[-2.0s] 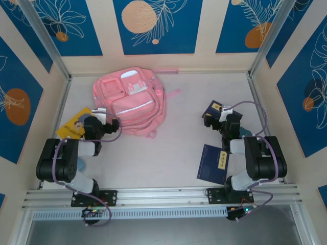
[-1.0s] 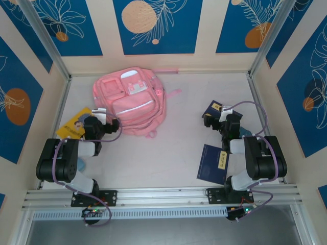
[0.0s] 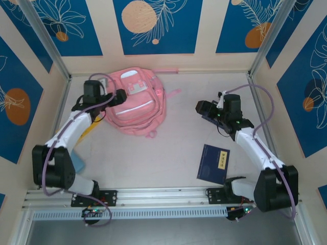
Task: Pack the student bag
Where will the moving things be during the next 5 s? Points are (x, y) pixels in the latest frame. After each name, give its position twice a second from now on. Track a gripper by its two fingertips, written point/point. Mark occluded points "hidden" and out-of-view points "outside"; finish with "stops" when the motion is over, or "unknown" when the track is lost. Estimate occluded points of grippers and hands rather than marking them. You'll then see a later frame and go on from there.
pink backpack: (130, 102) (130, 102) (132, 108) (137, 128) (137, 128) (137, 128) (139, 126) (143, 122) (144, 119) stops
robot's left gripper: (108, 99)/(124, 95) (144, 98)/(158, 97) (146, 116)/(158, 116) (136, 134)/(149, 137) (142, 132)/(150, 135) (148, 132)/(154, 135) (150, 131)/(150, 131) (145, 113)/(145, 113) (144, 107)/(144, 107) stops
robot's right gripper: (199, 105)/(214, 110) (188, 112)/(201, 118) (187, 114)/(201, 121) (185, 116)/(199, 123) (183, 117)/(197, 124) (183, 118)/(197, 126) (183, 120)/(197, 127) (175, 124)/(184, 125) (171, 125)/(176, 124) (169, 125)/(175, 123) (169, 125)/(172, 124)

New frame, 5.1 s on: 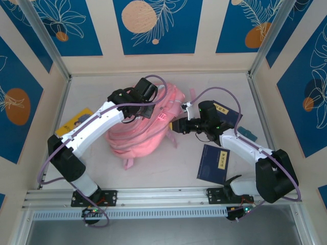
pink backpack: (144, 119) (145, 120) (149, 117) (157, 113) (156, 113) (155, 112) (155, 111) stops
robot's left gripper: (145, 107)/(145, 107) (149, 110)/(149, 110) (150, 106)/(158, 107) (152, 113)/(162, 118) (163, 118)/(168, 122) (165, 119)/(165, 119) (166, 115)/(166, 115) (163, 112)/(163, 112) stops
robot's right gripper: (170, 125)/(172, 124) (168, 135)/(168, 135) (174, 134)/(174, 133) (185, 123)/(185, 123) (185, 123)/(185, 123) (181, 129)/(181, 129) (176, 133)/(179, 133) (182, 125)/(186, 125) (176, 130)/(181, 129) (178, 129)/(179, 129) (164, 143)/(165, 143)

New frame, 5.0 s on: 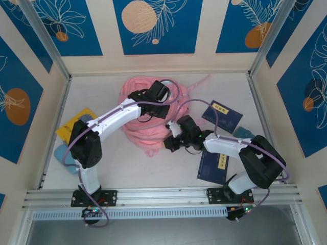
pink backpack: (153, 111) (151, 110) (152, 111) (151, 112) (149, 110) (146, 108) (145, 108) (145, 108) (146, 109) (151, 110) (158, 110)
robot's left gripper: (162, 112)/(162, 112) (159, 111)/(159, 111) (159, 110)/(159, 110) (159, 111)/(159, 111) (144, 110)/(153, 111) (144, 134)/(153, 134) (149, 133)/(153, 133) (149, 135)/(152, 134) (149, 136)/(149, 136) (143, 139)/(143, 139) (144, 138)/(144, 138)
robot's right gripper: (164, 143)/(164, 143) (170, 130)/(178, 130) (172, 118)/(179, 126) (172, 119)/(174, 122) (167, 116)/(167, 116) (158, 111)/(158, 111) (157, 111)/(158, 111) (157, 111)/(157, 112) (162, 114)/(162, 114) (175, 116)/(175, 116) (182, 117)/(187, 123)

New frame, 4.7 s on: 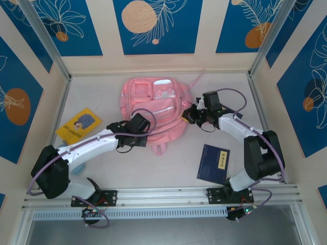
pink backpack: (156, 110) (160, 111) (163, 111) (163, 111) (165, 110) (165, 110) (164, 110) (161, 107) (156, 103) (153, 101) (153, 101)
robot's left gripper: (140, 139)/(140, 139) (154, 136)/(154, 136) (163, 138)/(163, 138) (163, 139)/(163, 139) (155, 138)/(155, 138) (139, 129)/(139, 129) (133, 120)/(133, 120) (114, 111)/(121, 110) (101, 117)/(117, 112) (99, 127)/(117, 122) (105, 129)/(122, 124)
robot's right gripper: (182, 116)/(182, 116) (183, 118)/(188, 125) (180, 128)/(183, 134) (183, 130)/(183, 130) (189, 123)/(189, 123) (189, 118)/(189, 118) (188, 116)/(189, 116) (167, 117)/(168, 117) (156, 114)/(166, 119) (196, 145)/(212, 152) (195, 150)/(210, 157)

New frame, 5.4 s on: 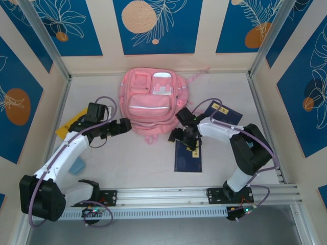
navy book with yellow label: (188, 155) (188, 154) (188, 154) (187, 154) (186, 154) (185, 154) (184, 138) (170, 121) (164, 116) (166, 114) (165, 106)
robot's left gripper: (114, 132)/(129, 127) (139, 143)/(153, 141) (165, 147)/(173, 147) (174, 148)/(179, 148) (173, 148)/(178, 148) (173, 147)/(177, 148) (155, 128)/(168, 126) (153, 128)/(161, 120) (160, 121)/(163, 115) (159, 117)/(159, 117) (154, 109)/(154, 109)
robot's right gripper: (173, 141)/(187, 147) (195, 141)/(207, 146) (196, 151)/(203, 154) (195, 152)/(201, 154) (195, 153)/(199, 155) (197, 150)/(197, 151) (192, 133)/(192, 133) (178, 114)/(179, 114) (173, 109)/(173, 109) (176, 109)/(177, 110) (177, 118)/(184, 128)

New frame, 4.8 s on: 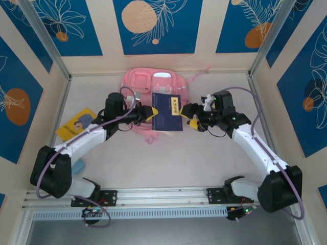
navy book with yellow label: (167, 112) (162, 97) (159, 94) (156, 96) (167, 105) (192, 109) (199, 114) (195, 117) stops
robot's left gripper: (157, 113)/(157, 113) (152, 99)/(152, 98) (151, 96)/(151, 96) (146, 95)/(146, 95) (140, 112)/(146, 104) (130, 118)/(146, 118) (134, 107)/(149, 115) (140, 107)/(150, 118) (146, 112)/(152, 123) (150, 105)/(152, 109) (151, 106)/(155, 115)
robot's right gripper: (180, 113)/(187, 122) (163, 118)/(169, 131) (163, 102)/(164, 116) (161, 100)/(160, 108) (164, 110)/(164, 111) (198, 112)/(198, 113) (205, 117)/(205, 118) (201, 119)/(202, 120) stops

